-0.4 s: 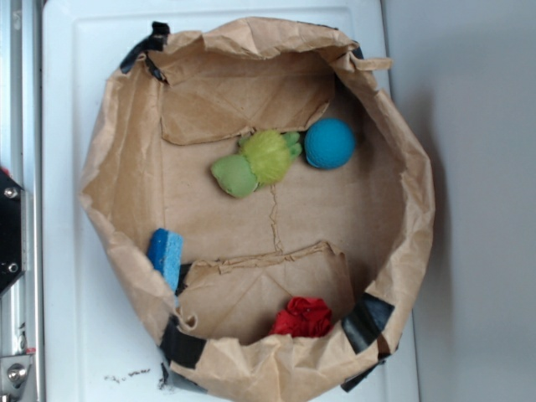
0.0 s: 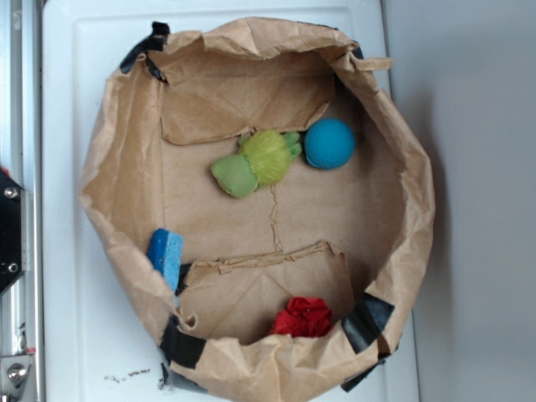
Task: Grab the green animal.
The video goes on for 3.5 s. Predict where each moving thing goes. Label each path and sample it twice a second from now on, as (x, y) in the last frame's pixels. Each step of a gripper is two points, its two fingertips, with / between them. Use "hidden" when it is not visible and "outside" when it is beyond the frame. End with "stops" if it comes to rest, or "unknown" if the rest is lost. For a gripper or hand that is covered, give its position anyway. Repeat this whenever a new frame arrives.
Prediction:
robot's right gripper: outside (41, 175)/(52, 320) (81, 181)/(94, 321) (248, 177)/(277, 287) (249, 168)/(274, 254) (250, 168)/(276, 254) (260, 176)/(284, 253) (286, 168)/(307, 235)

